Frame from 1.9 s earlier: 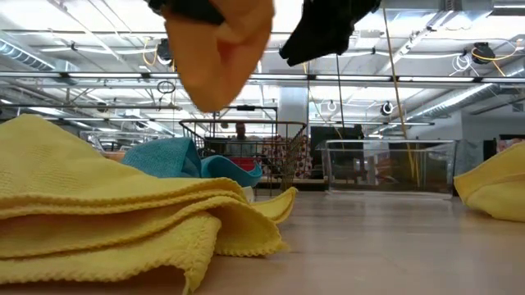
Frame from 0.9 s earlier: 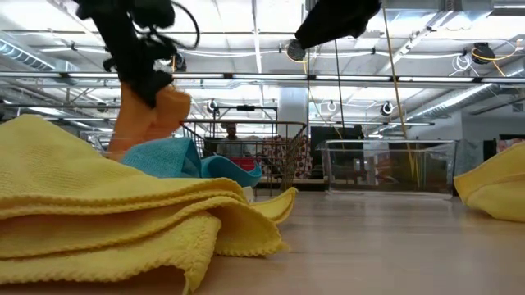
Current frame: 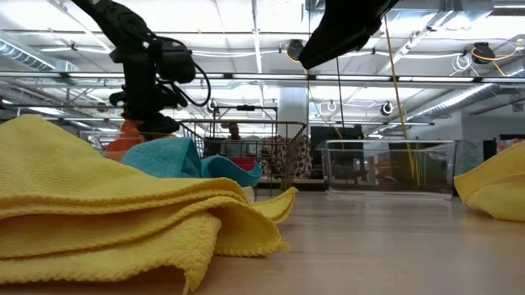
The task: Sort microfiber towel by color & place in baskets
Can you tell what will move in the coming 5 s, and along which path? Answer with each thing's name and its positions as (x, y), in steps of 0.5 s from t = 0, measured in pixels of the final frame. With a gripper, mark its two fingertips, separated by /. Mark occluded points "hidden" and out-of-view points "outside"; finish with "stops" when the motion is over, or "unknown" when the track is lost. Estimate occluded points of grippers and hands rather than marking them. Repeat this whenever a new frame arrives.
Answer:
orange microfiber towel: (135, 149) (135, 152) (135, 153) (135, 153) (135, 154) (134, 158) (133, 161) (131, 166) stops
robot's left gripper: (143, 139)/(149, 144) (149, 121)/(159, 129) (150, 148)/(150, 148) (154, 164)/(154, 165) (152, 137)/(153, 137) (153, 127)/(157, 128) (156, 143)/(156, 143) (162, 169)/(162, 169) (157, 140)/(158, 140) (163, 93)/(164, 93) (128, 64)/(127, 62)
robot's right gripper: (299, 61)/(303, 67) (298, 60)/(302, 66) (298, 60)/(302, 66) (299, 61)/(303, 67) (299, 61)/(303, 67) (299, 61)/(303, 67) (297, 59)/(302, 65) (301, 62)/(305, 68) (302, 62)/(305, 68) (307, 83)/(308, 86) (257, 113)/(263, 125)

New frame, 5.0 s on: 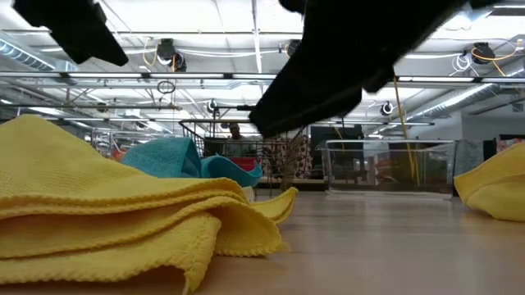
folded yellow microfiber towel: (108, 211) (99, 211) (75, 210) (137, 205) (219, 168) (241, 153) (251, 148) (249, 139) (249, 107) (258, 107) (267, 108)
robot's left gripper: (126, 64)/(125, 62) (138, 84)/(137, 82) (146, 80)/(146, 79) (151, 74)/(150, 73) (192, 33)/(191, 30) (220, 82)/(224, 69) (236, 84)/(236, 62) (259, 98)/(257, 94) (261, 64)/(261, 63) (274, 74)/(275, 73) (277, 64)/(277, 63)
robot's right gripper: (250, 117)/(257, 130) (220, 195)/(239, 200) (212, 261)/(224, 245) (265, 218)/(265, 217) (302, 88)/(302, 88) (303, 71)/(303, 71) (306, 75)/(306, 75) (302, 74)/(302, 74) (356, 32)/(345, 44) outside/(297, 11) (292, 90)/(292, 93)

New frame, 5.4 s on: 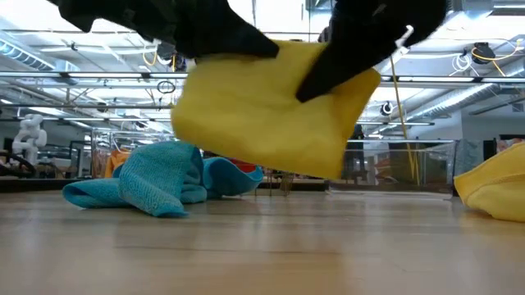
folded yellow microfiber towel: (275, 108) (270, 75) (265, 43) (248, 57) (240, 130) (252, 153) (266, 166) stops
robot's left gripper: (275, 54)/(276, 47) (214, 46)/(212, 34) (188, 60)/(181, 52) (192, 55)/(186, 47) (191, 56)/(186, 47) (191, 55)/(186, 45) (190, 56)/(184, 44) (189, 57)/(182, 46) (189, 57)/(182, 46) (203, 49)/(199, 35) (206, 59)/(202, 48)
robot's right gripper: (301, 97)/(301, 97) (317, 39)/(317, 40) (281, 34)/(281, 34) (258, 58)/(258, 59) (247, 123)/(248, 124) (253, 140)/(258, 142) (254, 130)/(267, 134) (268, 66)/(278, 71) (349, 106)/(350, 107) (506, 108)/(498, 110) outside/(519, 142)

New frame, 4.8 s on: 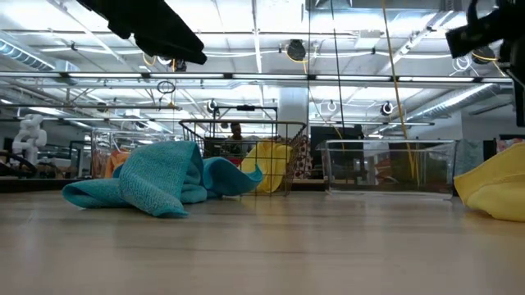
loose yellow microfiber towel: (515, 184) (518, 190) (510, 164) (455, 144) (406, 152) (404, 169) (412, 174) (415, 176) (422, 175) (398, 138) (355, 83)
robot's left gripper: (206, 59)/(202, 48) (206, 59)/(202, 48) (206, 59)/(202, 48) (211, 58)/(210, 48) (241, 56)/(242, 48) (257, 61)/(255, 52) (254, 70)/(251, 61) (254, 70)/(251, 61) (255, 69)/(252, 58) (274, 51)/(274, 32) (294, 23)/outside
robot's right gripper: outside outside/(521, 165) outside (455, 83)/(455, 83) (391, 54)/(391, 54) (470, 131)/(463, 129) (477, 70)/(454, 86) (424, 174)/(395, 153) (434, 219)/(418, 206) (411, 134)/(410, 134) (350, 9)/(350, 9)

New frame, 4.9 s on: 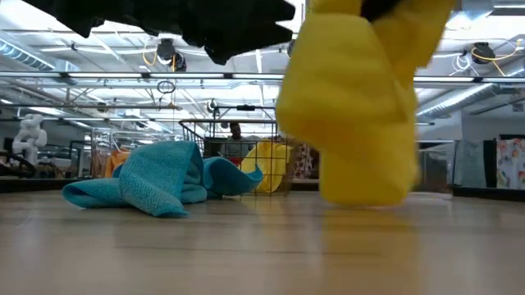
loose yellow microfiber towel: (361, 88) (334, 60) (320, 33) (289, 16) (315, 43) (292, 38) (285, 28) (287, 20) (286, 6) (279, 7) (302, 19)
robot's left gripper: (292, 33)/(294, 11) (295, 14)/outside (289, 41)/(289, 40) (279, 62)/(278, 61) (231, 2)/outside (265, 20)/(267, 15) (263, 86)/(263, 86) (254, 30)/(254, 30) (217, 23)/(198, 13) outside outside
robot's right gripper: (357, 24)/(357, 24) outside outside outside outside outside outside outside outside outside outside

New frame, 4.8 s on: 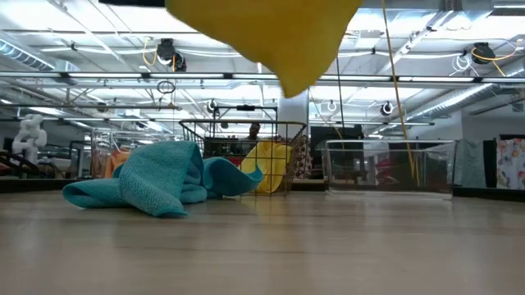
loose yellow microfiber towel: (275, 8) (343, 34) (238, 18) (260, 33) (283, 48) (261, 97) (294, 67) (277, 85) (325, 98) (338, 86) (305, 61)
robot's left gripper: outside outside outside outside outside (275, 11)/(275, 11) outside outside outside outside outside
robot's right gripper: outside outside outside outside outside outside outside outside (294, 22)/(294, 23) (312, 25)/(312, 25) (286, 1)/(286, 1)

